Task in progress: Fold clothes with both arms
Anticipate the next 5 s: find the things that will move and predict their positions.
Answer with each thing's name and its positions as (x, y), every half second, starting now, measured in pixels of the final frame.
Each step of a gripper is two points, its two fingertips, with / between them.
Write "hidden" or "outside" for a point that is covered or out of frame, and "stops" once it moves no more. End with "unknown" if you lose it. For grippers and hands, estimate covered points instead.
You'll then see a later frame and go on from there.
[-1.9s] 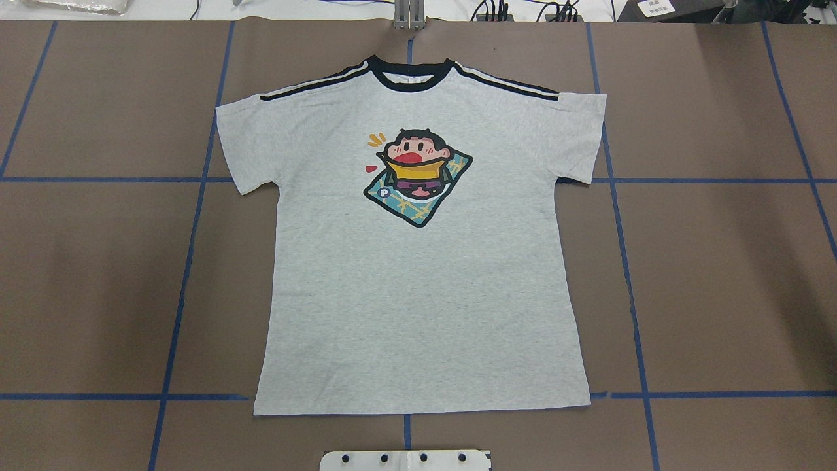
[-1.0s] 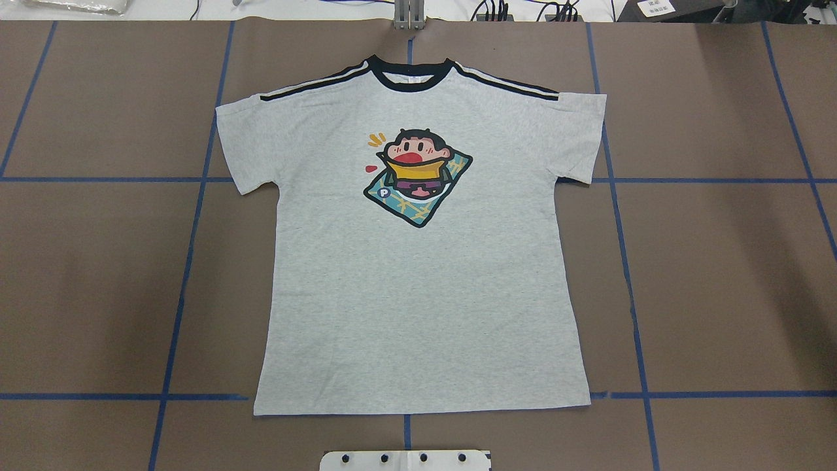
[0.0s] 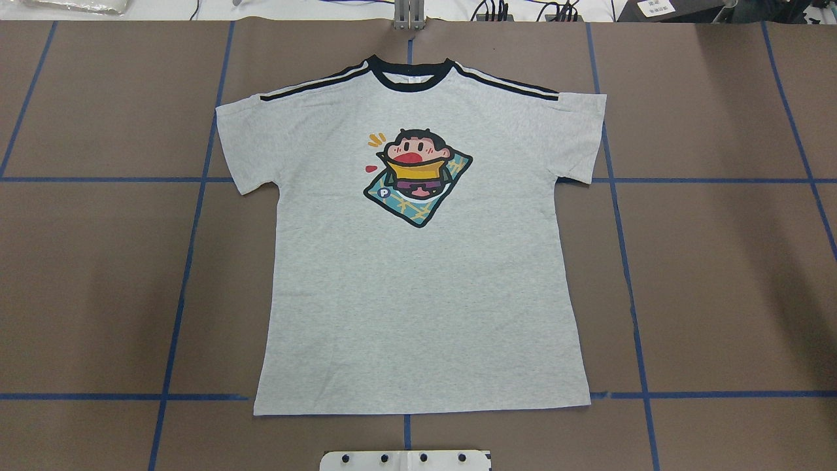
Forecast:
robot's right gripper: outside (835, 168)/outside (793, 158)/outside (689, 123)/(732, 125) (618, 104)/(655, 110) (597, 93)/(628, 98) (593, 93)/(619, 97) (596, 96)/(606, 97) (591, 85)/(592, 85) (539, 91)/(539, 91) (499, 94)/(500, 94)

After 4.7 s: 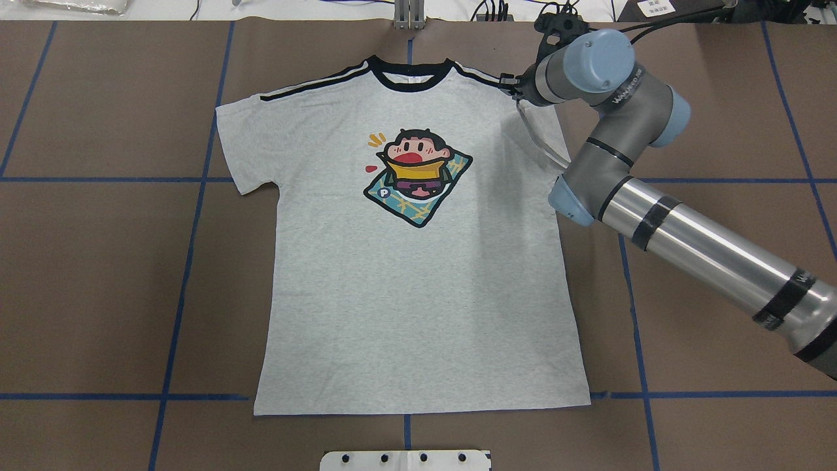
robot's left gripper: outside outside outside outside outside/(37, 108) (96, 110)/(137, 110) (163, 106)/(200, 103) (199, 107)/(228, 104) (212, 113)/(230, 111) (217, 118)/(232, 116) (231, 111)/(232, 111)
robot's right gripper: (515, 95)/(516, 95) (496, 92)/(496, 93) (497, 93)/(498, 93) (492, 88)/(497, 89) (470, 73)/(505, 82) (486, 92)/(529, 103) (505, 104)/(548, 116) stops

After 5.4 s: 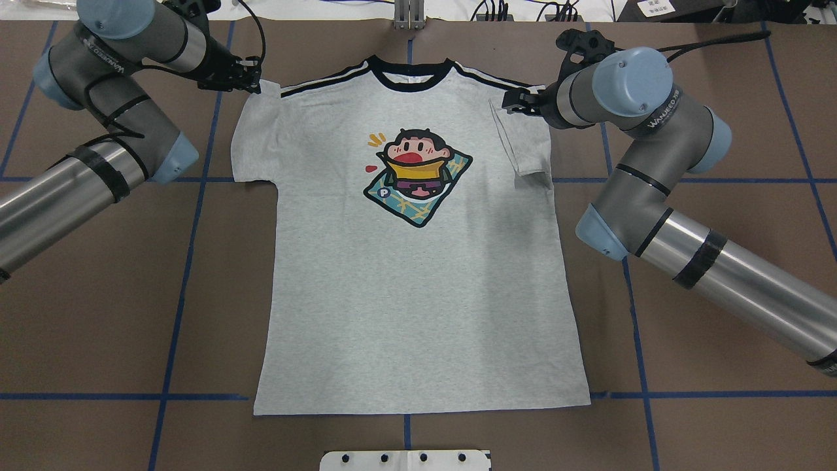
robot's left gripper: (261, 92)/(262, 92) (311, 101)/(312, 101) (318, 96)/(320, 96) (320, 95)/(334, 91) (318, 109)/(350, 100) (294, 143)/(327, 133) (264, 164)/(297, 155) (261, 167)/(294, 157) stops
robot's right gripper: (511, 109)/(553, 121) (513, 112)/(556, 123) (514, 113)/(556, 124) (513, 112)/(556, 123) (513, 122)/(555, 136) (513, 172)/(556, 192) (530, 237)/(575, 264) (539, 305)/(584, 337) (541, 356)/(585, 389) (547, 371)/(585, 405) (560, 374)/(597, 407)

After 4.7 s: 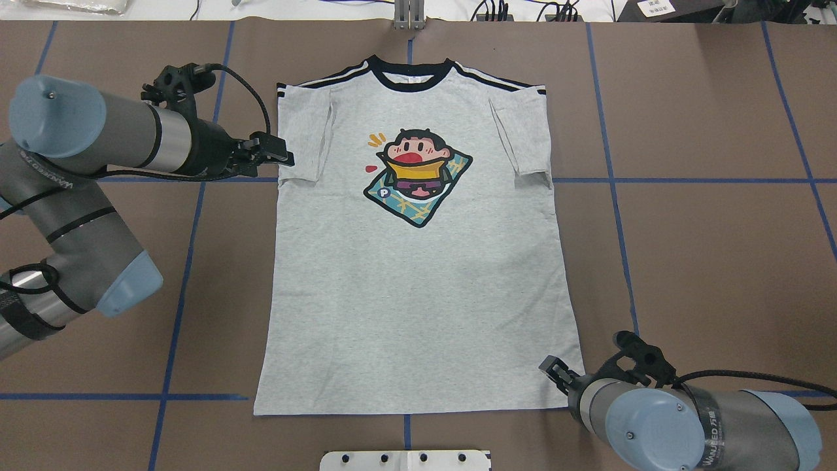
robot's left gripper: (259, 171)/(293, 161) (259, 173)/(293, 164) (259, 174)/(293, 164) (259, 174)/(293, 164) (281, 200)/(316, 186) (269, 281)/(308, 265) (259, 362)/(299, 341) (250, 401)/(288, 378) (248, 416)/(284, 396) (249, 417)/(281, 399) (252, 415)/(276, 401)
robot's right gripper: (552, 373)/(589, 406) (564, 378)/(600, 409) (567, 383)/(597, 410) (580, 397)/(581, 398) (578, 397)/(579, 398) (575, 397)/(577, 398) stops

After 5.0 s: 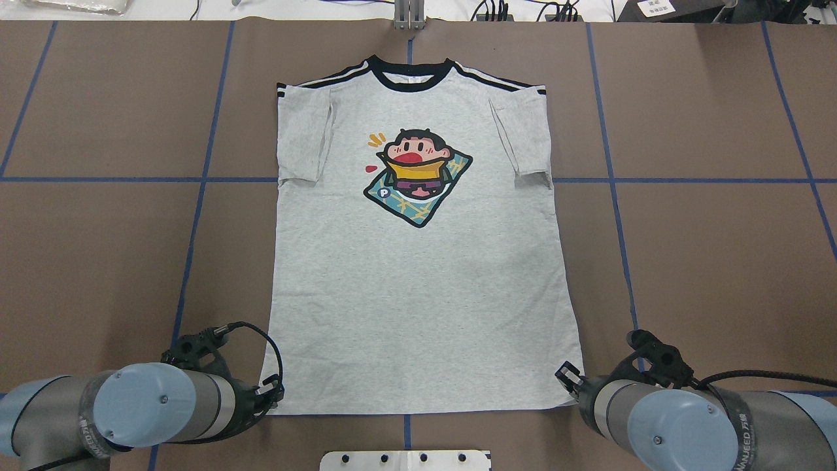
grey printed T-shirt: (418, 245) (418, 246) (413, 253) (412, 253) (411, 240) (410, 206) (409, 185) (408, 169) stops
robot's left gripper: (252, 415)/(275, 401) (262, 409)/(263, 408) (246, 420)/(248, 419) (243, 426)/(245, 425) (252, 345)/(253, 344) (260, 235)/(261, 234) (251, 162)/(252, 161) (259, 132)/(260, 131) (265, 126)/(265, 125) (264, 120)/(265, 120) (263, 115)/(264, 114)
robot's right gripper: (575, 391)/(576, 392) (574, 390)/(575, 391) (579, 397)/(580, 398) (578, 402)/(580, 403) (574, 349)/(576, 351) (560, 256)/(562, 257) (564, 163)/(566, 164) (549, 117)/(551, 117) (535, 110)/(536, 110) (540, 107)/(541, 108) (542, 106)/(543, 107)

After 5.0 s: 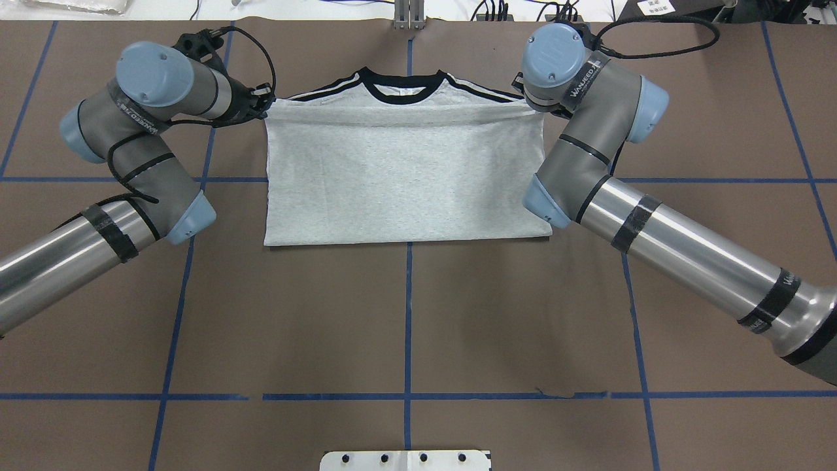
grey printed T-shirt: (407, 164) (406, 162) (405, 161) (405, 161) (405, 161) (405, 161) (405, 161) (405, 161) (405, 164) (427, 199) (452, 238)
robot's left gripper: (263, 115)/(264, 114) (266, 113)/(267, 112) (261, 111)/(265, 109) (250, 98)/(259, 94) (248, 94)/(262, 88) (247, 94)/(263, 87) (248, 92)/(264, 85) (250, 91)/(266, 84) (252, 90)/(268, 82) (261, 85)/(277, 78) (269, 123)/(286, 113)
robot's right gripper: (542, 106)/(543, 107) (541, 107)/(543, 108) (540, 105)/(545, 108) (532, 98)/(550, 109) (534, 149)/(560, 165) (526, 193)/(554, 214) (529, 205)/(554, 227) (531, 210)/(552, 228) (540, 224)/(540, 224) (552, 267)/(553, 267) (564, 405)/(565, 406)

